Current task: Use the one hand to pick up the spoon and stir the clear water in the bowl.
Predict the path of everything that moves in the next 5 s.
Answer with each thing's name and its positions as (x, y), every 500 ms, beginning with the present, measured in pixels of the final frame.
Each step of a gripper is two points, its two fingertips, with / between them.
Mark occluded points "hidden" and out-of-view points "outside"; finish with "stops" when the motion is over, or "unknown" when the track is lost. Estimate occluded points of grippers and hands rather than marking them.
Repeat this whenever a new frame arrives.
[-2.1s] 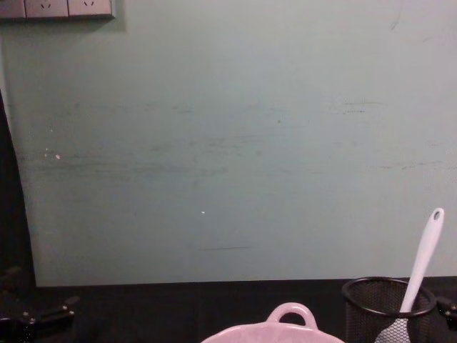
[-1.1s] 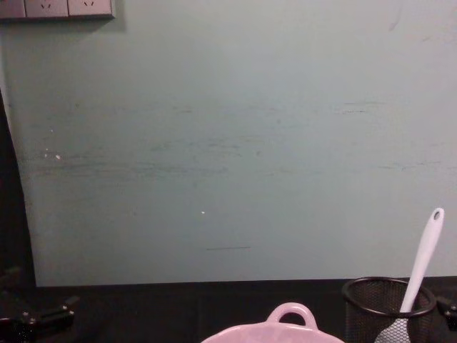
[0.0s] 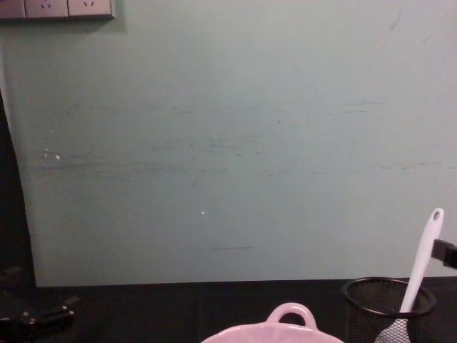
white spatula: (408, 304) (408, 304) (408, 304) (408, 304) (408, 304) (406, 291) (403, 274) (400, 254) (396, 224) (393, 194) (390, 180)
robot's right gripper: (438, 249)/outside (417, 227)/outside (416, 234)/(454, 260) (409, 226)/(444, 253) (408, 224)/(440, 247) (412, 225)/(431, 240) (421, 221)/(427, 225) (403, 164)/(408, 164) (389, 102)/(395, 102) stops

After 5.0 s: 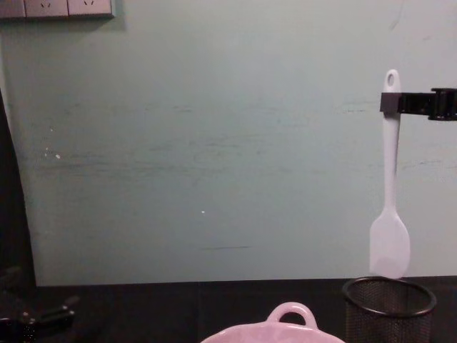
white spatula: (390, 180) (320, 190) (268, 285) (249, 294) (269, 286) (292, 282) (247, 292) (250, 280) (303, 277) (261, 297) (252, 294)
robot's right gripper: (388, 102)/(393, 102) (317, 108)/(323, 108) (261, 203)/(266, 201) (236, 221)/(242, 219) (275, 205)/(280, 203) (293, 210)/(299, 208) (238, 213)/(244, 211) (251, 201)/(257, 200) (302, 200)/(307, 199) (254, 223)/(260, 221) (234, 219)/(240, 217)

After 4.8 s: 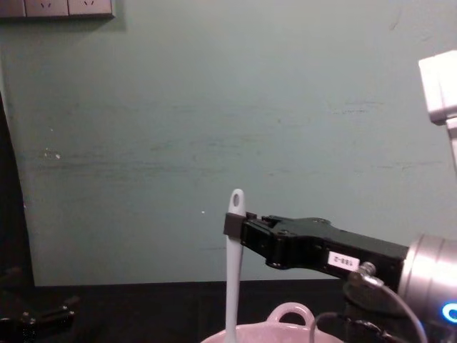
white spatula: (231, 304) (283, 279) (292, 290) (243, 308) (253, 296) (290, 283) (283, 298) (241, 315) (257, 313) (273, 311) (255, 310)
robot's right gripper: (230, 222)/(237, 220) (276, 204)/(282, 203) (300, 212)/(306, 210) (237, 226)/(244, 224) (233, 219)/(239, 217) (295, 209)/(301, 207) (281, 221)/(287, 219) (222, 230)/(229, 228) (242, 217)/(249, 215) (289, 218)/(295, 216) (224, 240)/(231, 237)

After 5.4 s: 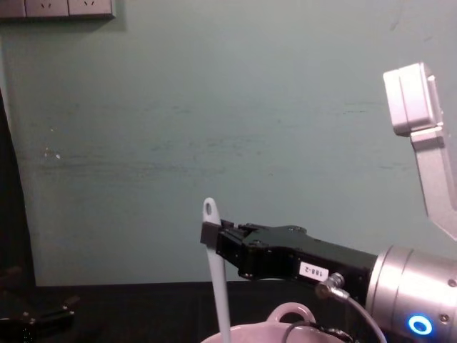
white spatula: (222, 309) (291, 293) (287, 301) (253, 306) (259, 301) (292, 299) (260, 315) (226, 307) (256, 258) (307, 197) (361, 183)
robot's right gripper: (207, 230)/(214, 228) (281, 214)/(287, 213) (273, 220)/(279, 218) (213, 233)/(220, 231) (249, 220)/(255, 219) (289, 215)/(295, 213) (227, 244)/(234, 242) (196, 225)/(203, 223) (232, 180)/(238, 179) (295, 105)/(301, 105) (356, 89)/(362, 89)

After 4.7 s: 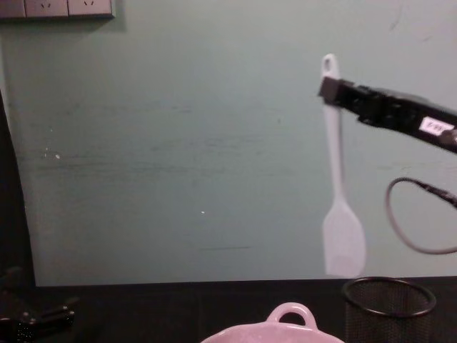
white spatula: (337, 172) (377, 191) (386, 239) (390, 273) (389, 290) (387, 295) (387, 300) stops
robot's right gripper: (328, 86)/(334, 86) (370, 109)/(376, 110) (382, 158)/(386, 159) (393, 197)/(397, 200) (387, 208)/(390, 211) (386, 214)/(390, 218) (376, 223)/(391, 236) (382, 223)/(411, 243) (445, 236)/outside (448, 246)/outside (441, 289)/outside

